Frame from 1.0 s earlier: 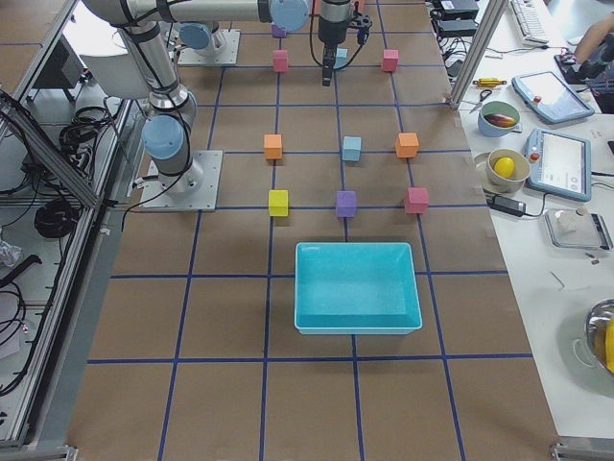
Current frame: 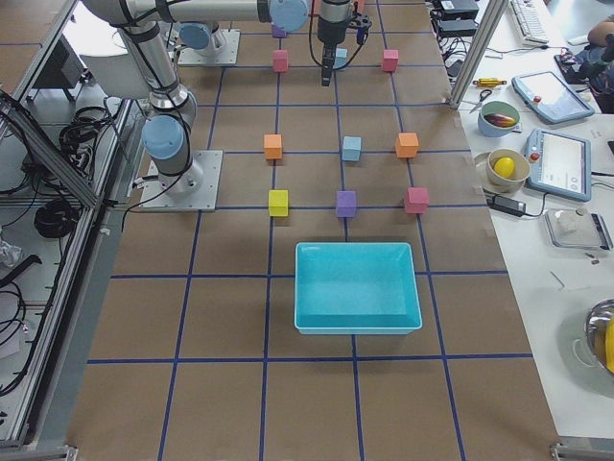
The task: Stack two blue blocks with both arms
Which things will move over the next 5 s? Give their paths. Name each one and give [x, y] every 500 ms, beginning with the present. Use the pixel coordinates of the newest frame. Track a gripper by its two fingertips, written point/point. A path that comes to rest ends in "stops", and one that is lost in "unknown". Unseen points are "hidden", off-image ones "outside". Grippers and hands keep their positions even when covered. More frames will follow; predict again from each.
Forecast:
light blue block: [351, 149] [351, 149] [351, 149] [351, 149] [351, 149] [354, 141] [358, 127] [358, 117] [355, 109] [351, 101] [352, 100]
left gripper: [325, 85]/[325, 77] [337, 107]/[337, 98] [349, 128]/[349, 119] [353, 143]/[353, 133] [352, 152]/[352, 141] [354, 147]/[354, 136] [358, 132]/[358, 122] [358, 121]/[358, 112] [355, 112]/[355, 103] [351, 103]/[351, 95] [355, 101]/[355, 92]
right gripper: outside outside [350, 37]/[350, 30] [349, 43]/[349, 35] [346, 53]/[346, 46] [344, 57]/[344, 49] [343, 56]/[343, 48] [343, 52]/[343, 44] [345, 46]/[345, 39] [346, 41]/[346, 33] [348, 40]/[348, 33]

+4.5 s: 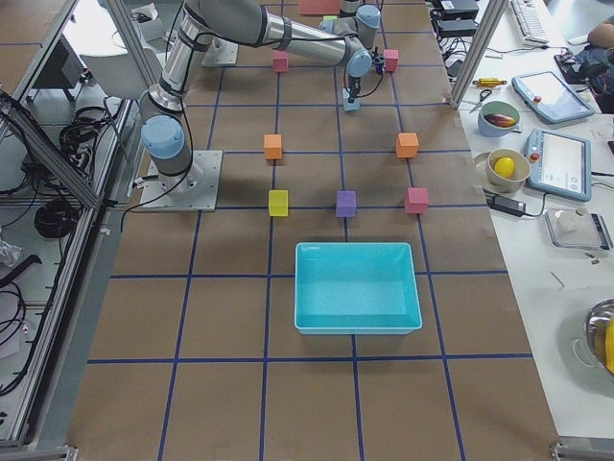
left gripper: [351, 103]/[351, 94] [355, 101]/[355, 92] [359, 99]/[359, 90] [358, 91]/[358, 82] [356, 83]/[356, 75] [354, 89]/[354, 80] [352, 94]/[352, 84] [349, 97]/[349, 87] [345, 90]/[345, 81] [341, 81]/[341, 73] [340, 81]/[340, 72]
right gripper: [346, 40]/[346, 33] [348, 40]/[348, 33] [349, 40]/[349, 33] [353, 48]/[353, 40] [357, 58]/[357, 51] [356, 75]/[356, 67] [356, 89]/[356, 80] [355, 90]/[355, 81] [356, 84]/[356, 75] [357, 77]/[357, 69] [346, 70]/[346, 62]

